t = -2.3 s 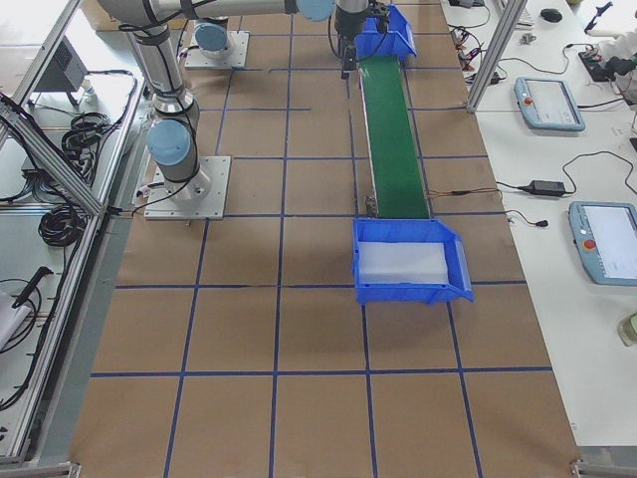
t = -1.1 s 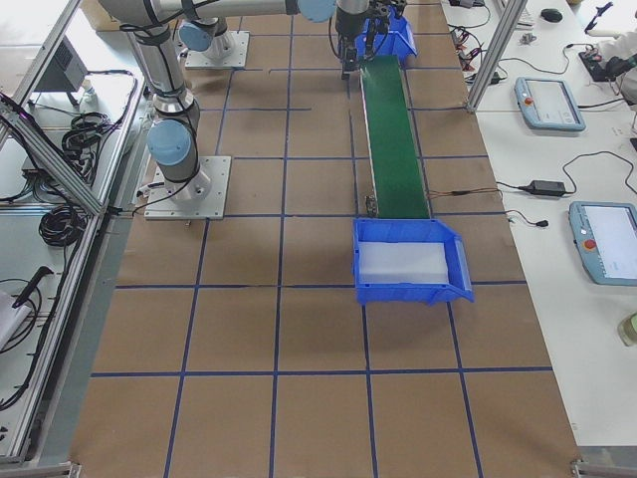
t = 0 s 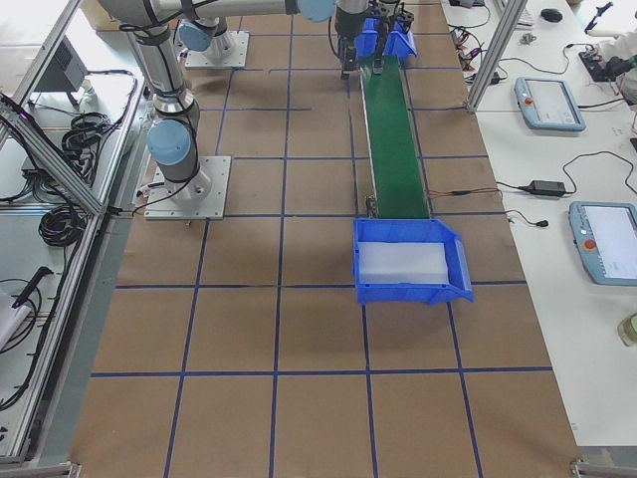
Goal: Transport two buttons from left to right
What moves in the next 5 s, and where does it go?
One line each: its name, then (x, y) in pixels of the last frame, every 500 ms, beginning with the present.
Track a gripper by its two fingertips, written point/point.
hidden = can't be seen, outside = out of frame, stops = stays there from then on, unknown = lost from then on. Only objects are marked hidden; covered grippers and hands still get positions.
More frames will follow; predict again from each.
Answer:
yellow-capped push button: (378, 66) (379, 67) (379, 68) (379, 69) (380, 71) (380, 73) (380, 75) (381, 77) (381, 79) stops
right gripper: (378, 70)/(378, 63) outside outside outside outside outside (384, 28)/(384, 22) (391, 30)/(391, 24) (390, 31)/(390, 26) (385, 27)/(385, 22) (380, 26)/(380, 21)

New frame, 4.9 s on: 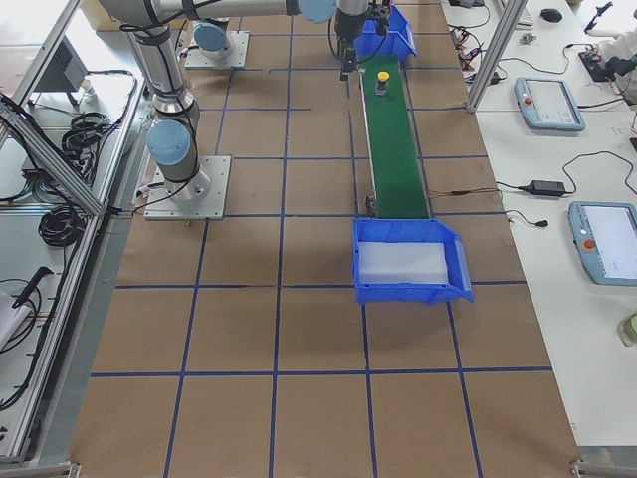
yellow-capped push button: (382, 83) (383, 85) (383, 88) (383, 90) (383, 92) (383, 94) (384, 96) (384, 99) (384, 101) stops
red-capped push button: hidden hidden hidden (377, 58) (375, 65) (374, 70) (375, 73) (375, 74) (375, 76) stops
right gripper: (380, 24)/(380, 19) (381, 37)/(381, 31) (381, 49)/(381, 44) (381, 61)/(381, 55) (380, 69)/(380, 61) (379, 75)/(379, 66) outside outside outside outside outside

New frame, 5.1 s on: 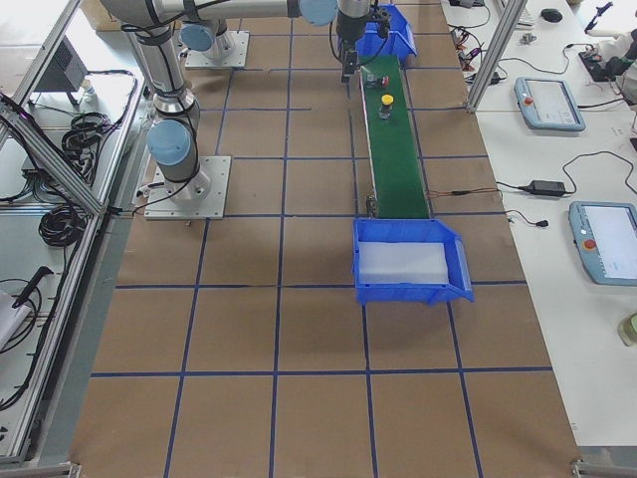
yellow-capped push button: (385, 107) (386, 109) (387, 112) (387, 114) (388, 117) (388, 120) (388, 123) (388, 125) (389, 127) (389, 129) (390, 132)
red-capped push button: (376, 82) (377, 84) (377, 86) (377, 88) (378, 91) (378, 93) (379, 96) (379, 98) (380, 100) (380, 102) hidden
left gripper: (344, 83)/(346, 78) (346, 87)/(348, 82) (348, 91)/(350, 86) (350, 95)/(352, 89) (355, 95)/(356, 89) (359, 94)/(360, 89) (361, 93)/(362, 87) (371, 101)/(371, 95) (382, 114)/(382, 106) (394, 126)/(393, 117) (393, 132)/(393, 123)

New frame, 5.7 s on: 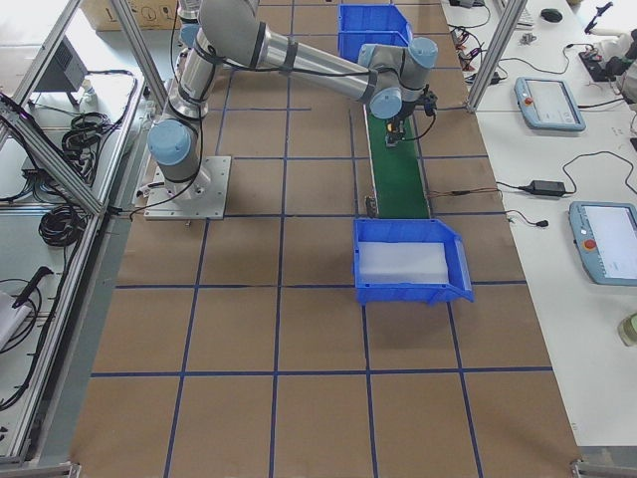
yellow-capped push button: (391, 136) (400, 176) (409, 216) (408, 247) (397, 261) (385, 261) (373, 262) stops
red-capped push button: hidden hidden (382, 114) (383, 115) (383, 118) (384, 121) (384, 123) (385, 126) (385, 129) (386, 132) (386, 134)
left gripper: (392, 139)/(392, 132) (401, 181)/(401, 174) (410, 224)/(409, 215) (414, 254)/(412, 244) (414, 240)/(411, 230) (414, 185)/(411, 175) (414, 130)/(411, 120) (403, 133)/(401, 123) (392, 136)/(391, 126) (387, 137)/(387, 128) (384, 138)/(384, 129)

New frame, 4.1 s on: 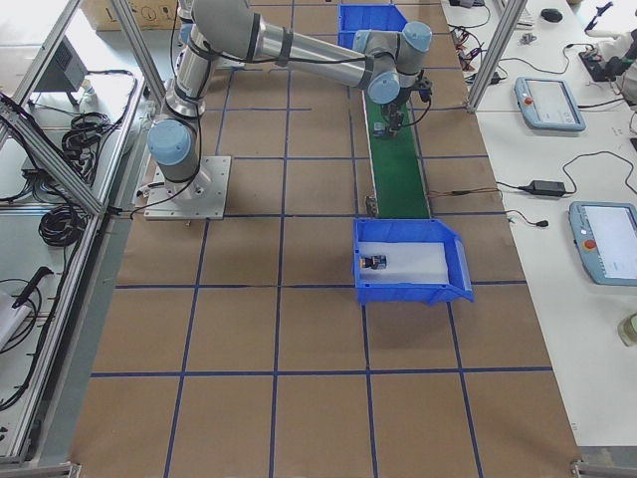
red-capped push button: (385, 129) (386, 132) (387, 136) (402, 156) (416, 175) (423, 198) (418, 226) (414, 249) stops
left gripper: (390, 136)/(389, 126) (387, 137)/(386, 128) (384, 140)/(384, 131) (399, 161)/(399, 152) (414, 181)/(413, 172) (422, 206)/(421, 196) (420, 239)/(418, 228) (415, 255)/(413, 243) (399, 184)/(397, 173) (383, 113)/(382, 104) (373, 72)/(373, 65)

